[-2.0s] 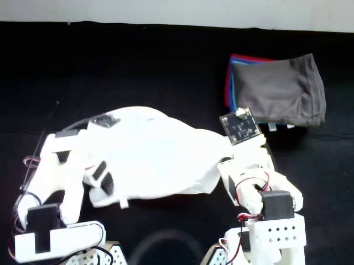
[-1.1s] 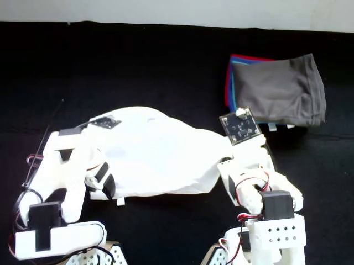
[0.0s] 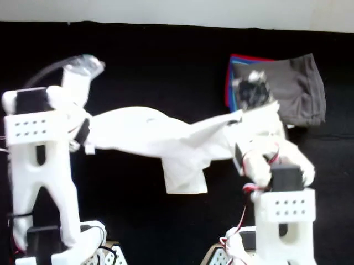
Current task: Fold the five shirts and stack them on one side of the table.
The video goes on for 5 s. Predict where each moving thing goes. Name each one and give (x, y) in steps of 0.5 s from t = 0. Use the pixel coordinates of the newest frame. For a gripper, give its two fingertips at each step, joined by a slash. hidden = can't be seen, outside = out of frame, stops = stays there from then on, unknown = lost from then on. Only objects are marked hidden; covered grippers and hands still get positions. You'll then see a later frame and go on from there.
white printed T-shirt: (168, 140) (173, 120) (181, 109) (198, 110) (204, 135) (198, 150) (171, 142) (155, 125) (153, 126) (157, 136) (160, 138)
left gripper: (83, 140)/(78, 139) (64, 114)/(58, 114) (51, 103)/(44, 103) (39, 99)/(31, 99) (37, 124)/(29, 124) (25, 158)/(13, 156) (34, 123)/(26, 123) (52, 96)/(46, 95) (69, 106)/(64, 105) (80, 136)/(75, 135) (80, 158)/(74, 156)
right gripper: (235, 119)/(242, 116) (258, 73)/(268, 69) (283, 46)/(295, 35) (324, 54)/(343, 47) (328, 73)/(352, 58) (332, 109)/(353, 101) (255, 49)/(268, 41) (209, 22)/(218, 17) (194, 49)/(201, 47) (200, 90)/(207, 88) (214, 112)/(222, 111)

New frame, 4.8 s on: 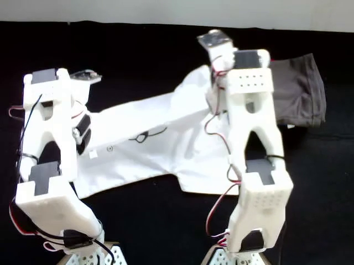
white printed T-shirt: (160, 137) (160, 140) (160, 143) (160, 145) (160, 145) (159, 145) (151, 134) (145, 126) stops
left gripper: (80, 155)/(75, 153) (81, 162)/(73, 160) (81, 170)/(71, 167) (81, 173)/(68, 169) (77, 155)/(62, 153) (74, 141)/(58, 140) (70, 129)/(60, 129) (62, 121)/(55, 122) (63, 135)/(54, 135) (69, 157)/(58, 156) (70, 163)/(60, 161)
right gripper: (213, 102)/(220, 100) (216, 129)/(225, 127) (220, 156)/(230, 153) (222, 173)/(234, 170) (220, 149)/(234, 146) (214, 127)/(228, 123) (196, 111)/(205, 109) (187, 95)/(195, 93) (184, 87)/(192, 85) (183, 86)/(192, 83) (182, 103)/(190, 101)

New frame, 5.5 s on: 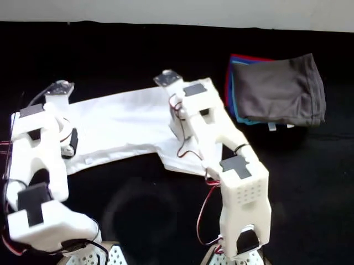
left gripper: (69, 158)/(61, 157) (73, 167)/(65, 166) (74, 169)/(66, 168) (74, 172)/(66, 170) (73, 174)/(65, 173) stops
right gripper: (179, 134)/(187, 131) (195, 140)/(202, 137) (152, 139)/(159, 135) (150, 139)/(157, 135) (162, 140)/(169, 136) (181, 146)/(188, 143) (201, 144)/(209, 142) (175, 161)/(183, 158) (171, 168)/(179, 164) (175, 170)/(184, 166) (178, 173)/(189, 168)

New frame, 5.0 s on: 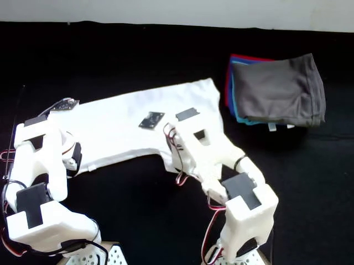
white printed T-shirt: (144, 126) (144, 128) (141, 123) (136, 121) (136, 121) (136, 121) (136, 121) (136, 121) (136, 121) (135, 122) (120, 126)
left gripper: (72, 177)/(64, 175) (72, 177)/(64, 175) (72, 177)/(64, 175) (72, 177)/(64, 175) (72, 177)/(64, 175) (72, 177)/(64, 175) (70, 172)/(60, 171) (65, 164)/(53, 164) (64, 157)/(48, 158) (70, 154)/(48, 158) (60, 156)/(54, 157)
right gripper: (178, 173)/(189, 168) (190, 172)/(196, 169) (184, 125)/(190, 122) (178, 105)/(184, 103) (181, 96)/(192, 93) (168, 112)/(179, 108) (161, 116)/(170, 112) (159, 108)/(169, 104) (161, 103)/(170, 99) (176, 113)/(184, 109) (198, 136)/(206, 132)

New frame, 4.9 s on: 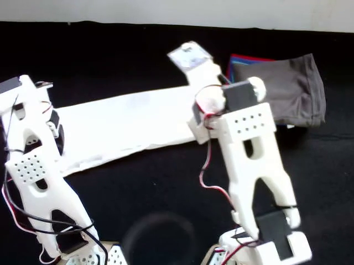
white printed T-shirt: (132, 123) (75, 139) (83, 135) (111, 127) (114, 126) (114, 125) (115, 124) stops
left gripper: (60, 156)/(54, 157) outside (27, 158)/(21, 160) (98, 122)/(93, 122) (134, 117)/(129, 115) (143, 112)/(133, 108) (134, 114)/(120, 110) (110, 109)/(102, 108) (125, 78)/(119, 78) (128, 104)/(121, 103) (142, 132)/(136, 130)
right gripper: (194, 129)/(203, 124) (212, 166)/(220, 163) (220, 184)/(227, 182) stops

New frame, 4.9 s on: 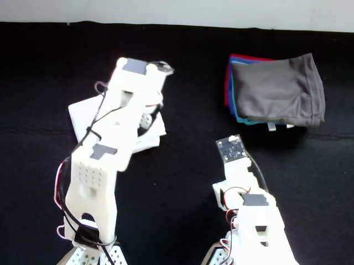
left gripper: (140, 135)/(134, 133) (150, 118)/(144, 115) (132, 96)/(125, 95) (123, 94)/(116, 93) (98, 104)/(91, 103) (87, 116)/(80, 116) (79, 125)/(72, 124) (71, 133)/(64, 133) (77, 142)/(70, 141) (91, 149)/(84, 148) (93, 158)/(87, 157)
right gripper: (220, 186)/(227, 184) (220, 186)/(227, 184) (220, 186)/(227, 184) (220, 186)/(227, 184) (211, 176)/(218, 173) (172, 142)/(179, 138) (143, 134)/(150, 129) (138, 136)/(145, 131) (146, 102)/(154, 97) (142, 82)/(151, 78) (129, 98)/(138, 94)

